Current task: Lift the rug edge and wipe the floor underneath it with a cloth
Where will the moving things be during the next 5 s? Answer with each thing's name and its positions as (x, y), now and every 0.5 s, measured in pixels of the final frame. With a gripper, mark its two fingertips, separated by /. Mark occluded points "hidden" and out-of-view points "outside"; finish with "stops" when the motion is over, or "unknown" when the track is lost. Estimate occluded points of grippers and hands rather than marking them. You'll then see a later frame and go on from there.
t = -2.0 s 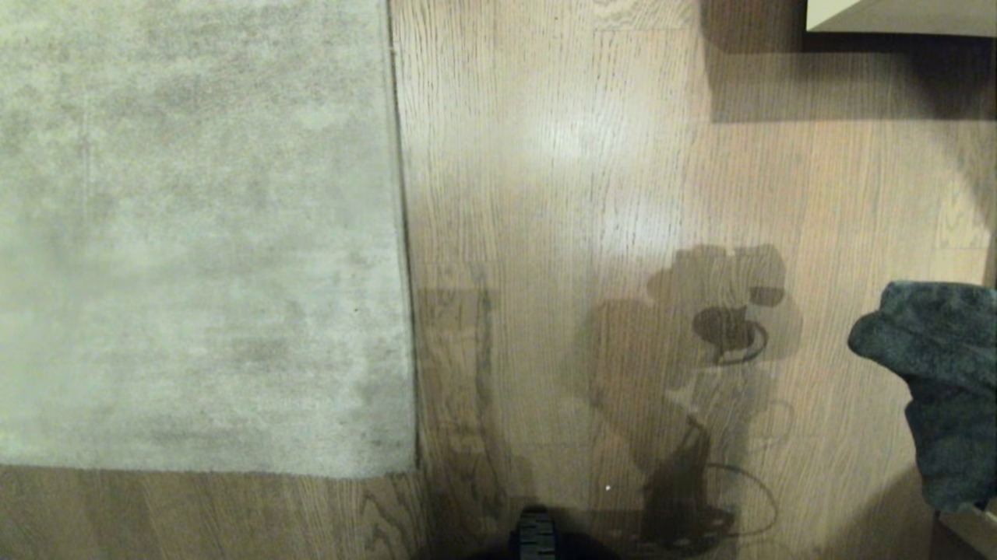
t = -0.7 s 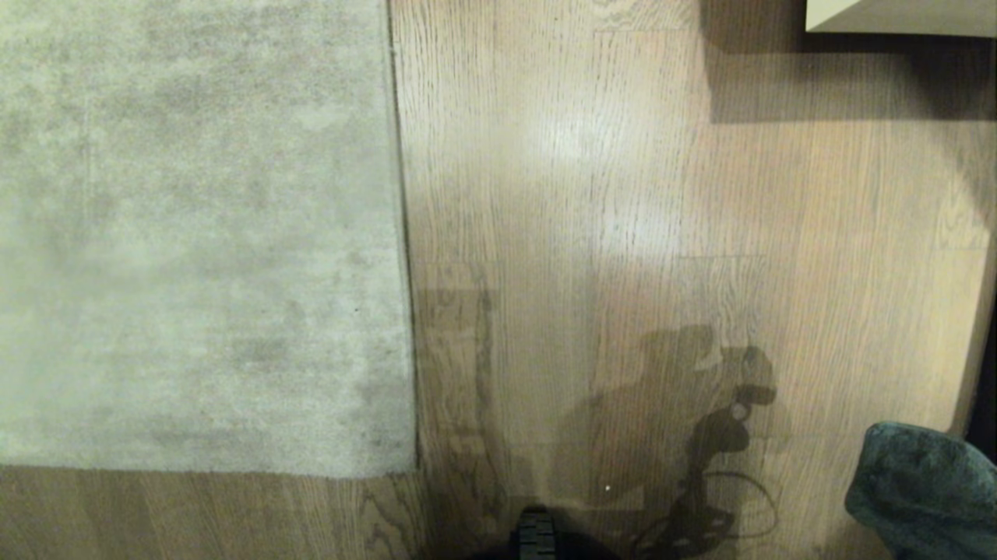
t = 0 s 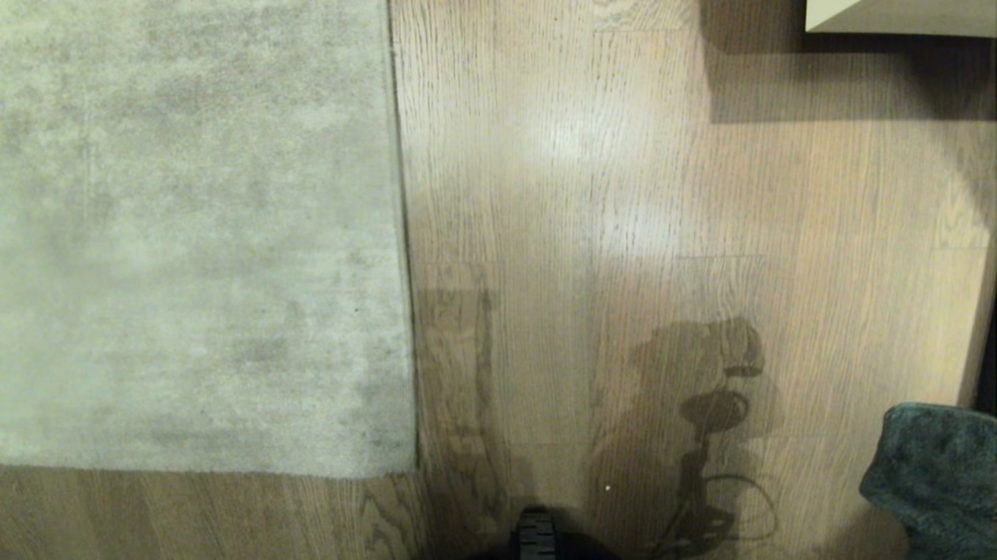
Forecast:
robot's left gripper: outside outside outside outside outside outside outside outside outside (247, 506)/(282, 517) (280, 413)/(342, 423)

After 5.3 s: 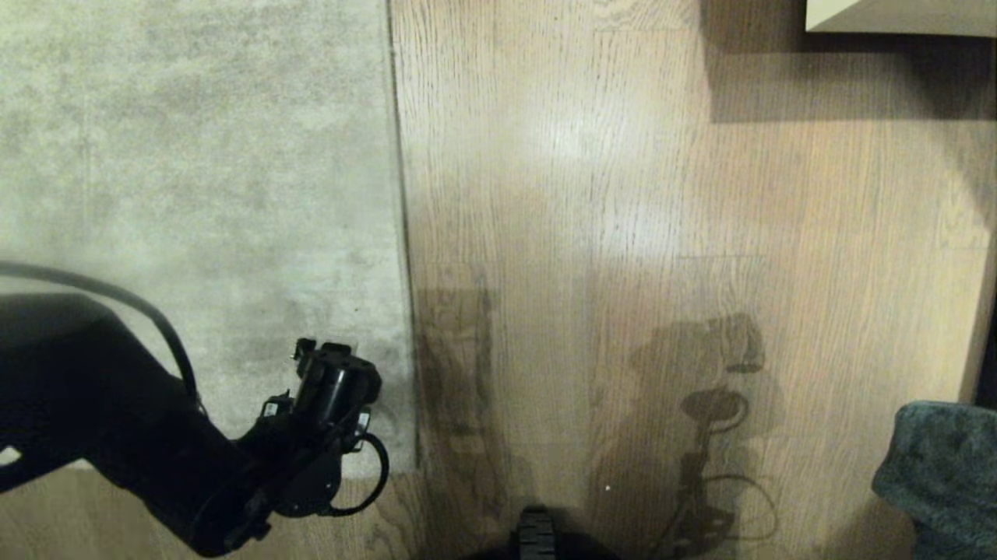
robot's left gripper: (297, 399)/(363, 406) (336, 382)/(405, 385) (351, 381)/(419, 385) (337, 384)/(404, 391) (323, 381)/(390, 388) (348, 352)/(415, 357) (367, 339)/(432, 344) (380, 340)/(444, 345) (374, 347)/(440, 353) (355, 361)/(423, 369) (350, 370)/(417, 374)

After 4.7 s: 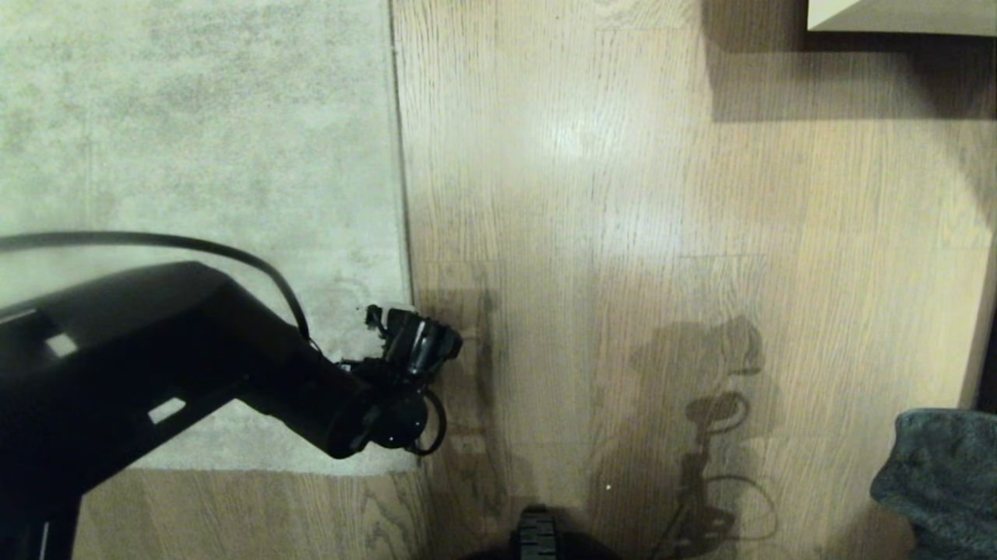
robot's left gripper: (351, 366)/(418, 372) (340, 376)/(406, 380) (336, 379)/(403, 383) (361, 363)/(431, 368) (360, 362)/(429, 365) (350, 372)/(415, 374) (313, 378)/(381, 381) (259, 383)/(336, 387) (240, 414)/(321, 428) (250, 417)/(327, 432) (246, 389)/(324, 405)

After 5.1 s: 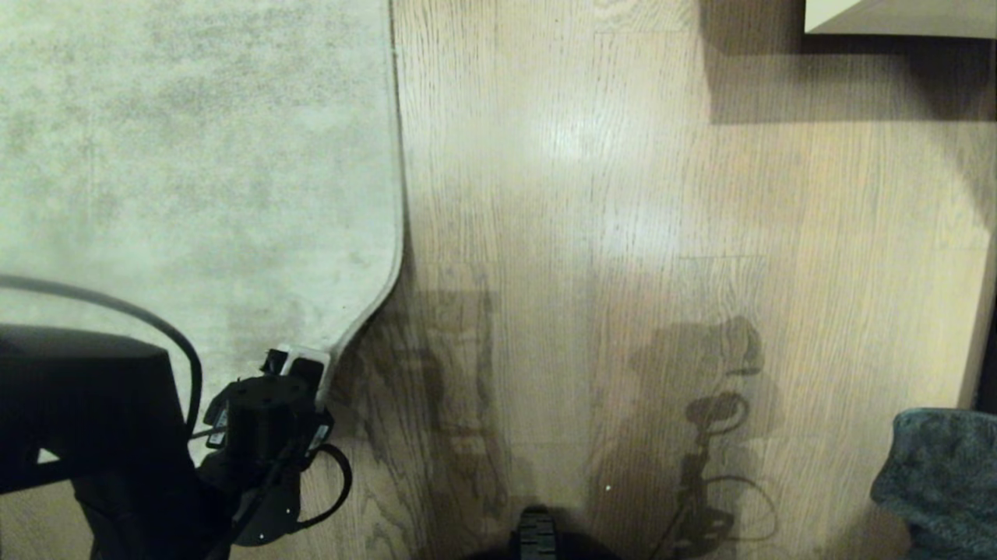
light grey rug: (190, 233) (189, 230) (187, 228) (186, 226) (178, 222) (171, 219) stops
robot's left gripper: (244, 386)/(323, 402) (236, 372)/(318, 393) (237, 380)/(318, 409) (248, 392)/(300, 412) (262, 433)/(269, 434) (252, 455)/(260, 456) (240, 452)/(248, 453) (239, 441)/(247, 442) (231, 425)/(239, 426) (207, 379)/(215, 379) (192, 351)/(199, 352)

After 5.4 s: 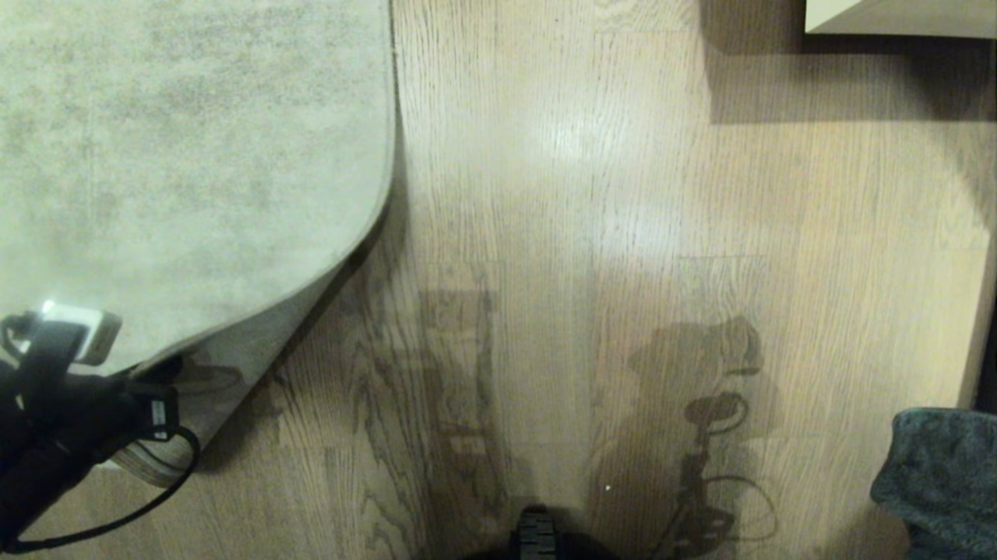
light grey rug: (174, 213) (176, 213) (187, 217) (197, 220) stops
robot's left gripper: (185, 352)/(193, 352) (186, 357)/(194, 358) (187, 362)/(195, 363) (187, 363)/(194, 364) (195, 351)/(202, 352) (199, 348)/(206, 350) (193, 348)/(200, 350) (182, 312)/(190, 313) (186, 326)/(193, 327) (186, 340)/(193, 341) (183, 341)/(190, 342)

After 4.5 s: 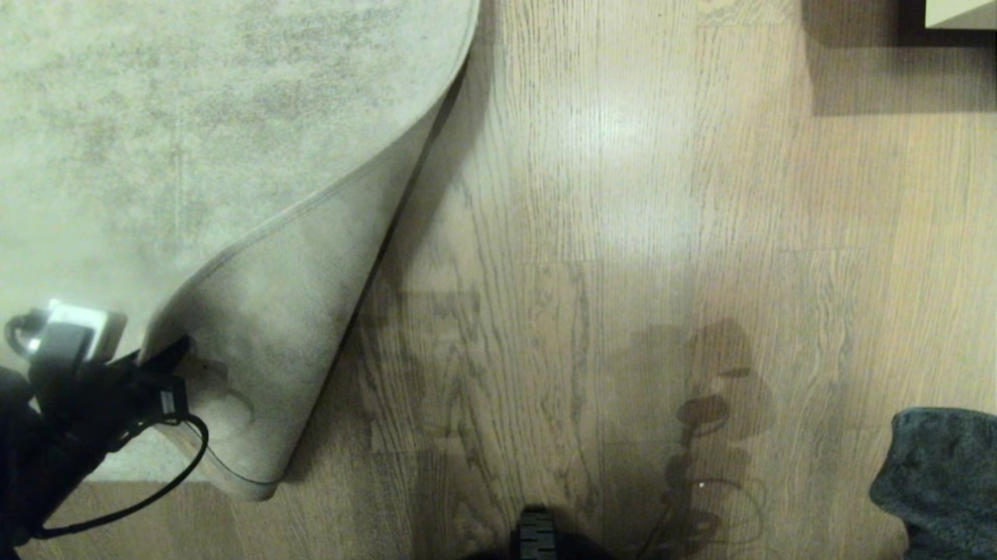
dark grey cloth: (955, 488) (956, 488) (969, 478) (962, 462) (949, 443) (930, 422) (886, 402) (813, 392) (685, 386) (582, 395) (480, 405)
robot's left gripper: (186, 339)/(193, 340) (183, 341)/(191, 342) (179, 345)/(187, 345) (175, 351)/(182, 352) (173, 349)/(180, 350) (173, 349)/(180, 350) (174, 356)/(181, 357) (174, 358)/(182, 359) (176, 358)/(183, 359) (176, 360)/(184, 361) (177, 368)/(185, 369)
robot's right gripper: outside outside outside outside outside outside (960, 406)/(963, 404) (859, 391)/(862, 389) (707, 397)/(709, 394) (544, 420)/(546, 416) (417, 427)/(420, 424)

